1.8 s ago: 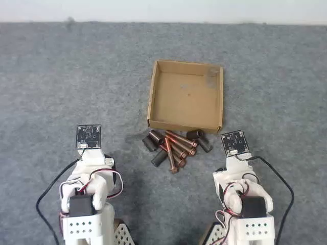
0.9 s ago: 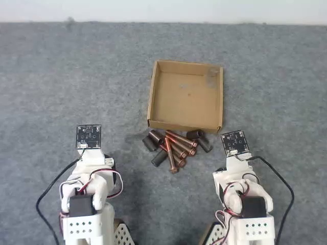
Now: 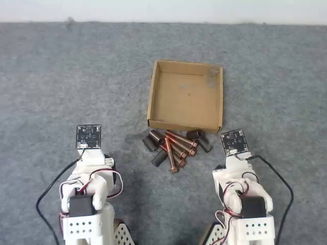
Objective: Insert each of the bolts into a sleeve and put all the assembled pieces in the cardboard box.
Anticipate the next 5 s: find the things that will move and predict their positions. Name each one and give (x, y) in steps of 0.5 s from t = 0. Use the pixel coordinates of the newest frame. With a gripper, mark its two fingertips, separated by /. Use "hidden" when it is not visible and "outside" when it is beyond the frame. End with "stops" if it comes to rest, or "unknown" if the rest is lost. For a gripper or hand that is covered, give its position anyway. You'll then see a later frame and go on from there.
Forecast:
left gripper: (100, 155)/(104, 155) (100, 155)/(104, 155) (98, 146)/(102, 146) (95, 137)/(99, 137) (92, 128)/(95, 128) (85, 121)/(88, 121) (85, 117)/(88, 117) (92, 128)/(96, 127) (100, 138)/(105, 137) (95, 140)/(100, 139) (95, 140)/(100, 139)
right gripper: (220, 165)/(224, 164) (221, 149)/(225, 148) (221, 149)/(225, 148) (222, 150)/(225, 149) (222, 151)/(225, 150) (222, 151)/(225, 150) (221, 151)/(225, 150) (219, 150)/(223, 149) (216, 150)/(220, 149) (207, 143)/(217, 139) (201, 148)/(213, 140)

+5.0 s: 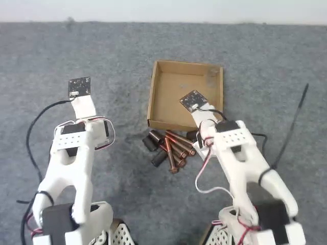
copper bolt: (173, 155) (173, 155) (173, 155) (173, 155) (173, 155) hidden hidden (174, 153) (175, 152) (177, 150) (180, 147)
black sleeve: hidden hidden hidden (228, 150) (250, 155) stops
black sleeve: (195, 134) (195, 134) (196, 134) (201, 136) (201, 136) (201, 136) (201, 136) (202, 135) (202, 134) (203, 131) (204, 128)
left gripper: (95, 140)/(100, 139) (95, 140)/(100, 139) (95, 140)/(100, 139) (95, 140)/(100, 139) (104, 138)/(109, 138) (125, 143)/(127, 147) (145, 149)/(146, 156) (155, 146)/(155, 155) (156, 142)/(155, 152) (156, 140)/(158, 150) (159, 136)/(164, 146)
right gripper: (201, 148)/(213, 140) (201, 147)/(211, 140) (201, 146)/(209, 140) (224, 148)/(234, 146) (245, 151)/(255, 152) stops

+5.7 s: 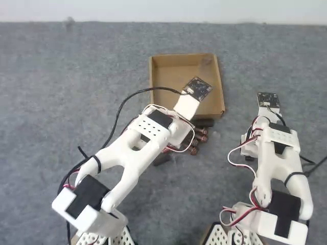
copper bolt: (172, 142) (172, 141) (172, 140) (171, 139) (169, 135) (168, 134) (168, 135) (167, 134) (162, 130) (144, 127) (125, 123)
left gripper: (162, 132)/(173, 141) (163, 131)/(174, 141) (164, 130)/(174, 141) (164, 129)/(175, 139) (163, 127)/(174, 136) (164, 126)/(174, 134) (165, 128)/(173, 133) (165, 127)/(172, 131) (160, 123)/(167, 127) (141, 120)/(148, 122) (122, 116)/(129, 116)

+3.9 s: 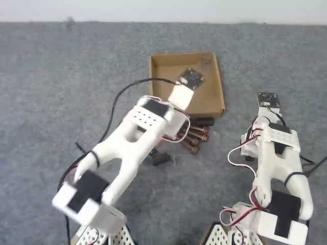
copper bolt: (166, 131) (147, 127) (129, 124) (114, 120) (116, 122) (116, 121) (116, 123) (116, 126) stops
left gripper: (164, 124)/(171, 128) (145, 121)/(152, 123) (126, 117)/(133, 118) (110, 114)/(118, 113) (112, 113)/(119, 113) (113, 112)/(120, 112) (113, 114)/(120, 115) (113, 116)/(120, 117) stops
right gripper: (246, 150)/(255, 151) (246, 150)/(255, 151) (246, 150)/(255, 151) (246, 150)/(255, 151) (246, 150)/(255, 151) (246, 146)/(255, 147) (245, 124)/(255, 124) (245, 102)/(254, 102) (238, 86)/(247, 85) (216, 93)/(226, 92) (195, 101)/(205, 99)

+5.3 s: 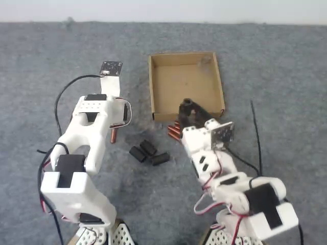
copper bolt: (115, 126) (115, 126) (115, 126) (115, 126) (115, 126) (119, 111) (129, 86) (130, 93) (133, 99) (139, 107) (142, 111)
black sleeve: (187, 106) (178, 111) (168, 116) (165, 126) (163, 135) (163, 135) (162, 135) (156, 135) (151, 135) stops
left gripper: (113, 117)/(120, 118) (113, 117)/(120, 118) (113, 117)/(120, 118) (113, 117)/(120, 118) (113, 116)/(120, 117) (116, 103)/(124, 103) (124, 81)/(133, 81) (125, 88)/(135, 89) (127, 96)/(138, 96) (133, 105)/(143, 105) (136, 109)/(147, 109)
right gripper: (182, 106)/(193, 103) (173, 111)/(183, 107) (164, 117)/(174, 112) (160, 127)/(171, 122) (158, 135)/(169, 130) (158, 135)/(169, 130) (157, 135)/(168, 130) (151, 136)/(161, 130) (146, 137)/(155, 130) stops

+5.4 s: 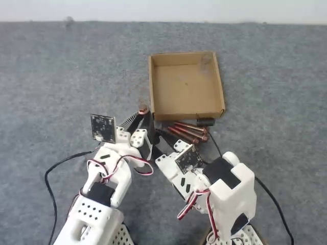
copper bolt: (144, 114) (147, 120) (148, 122) hidden hidden hidden (158, 131) (168, 119) (183, 94) (193, 77) (196, 74)
black sleeve: (153, 136) (153, 135) (153, 135) (156, 134) (158, 133) (158, 133) (159, 132) (168, 120) (183, 96) (193, 78) (196, 74)
left gripper: (138, 112)/(148, 112) (142, 117)/(152, 118) (143, 120)/(153, 121) (143, 121)/(157, 122) (139, 121)/(152, 122) (126, 120)/(135, 121) (114, 120)/(118, 120) (110, 131)/(114, 131) (110, 137)/(114, 137) stops
right gripper: (147, 137)/(157, 130) (148, 136)/(158, 130) (148, 136)/(158, 130) (151, 135)/(161, 129) (153, 133)/(163, 128) (153, 133)/(164, 127) (154, 132)/(165, 127) (163, 120)/(174, 115) (177, 94)/(190, 91) (187, 75)/(199, 72) (191, 71)/(202, 68)

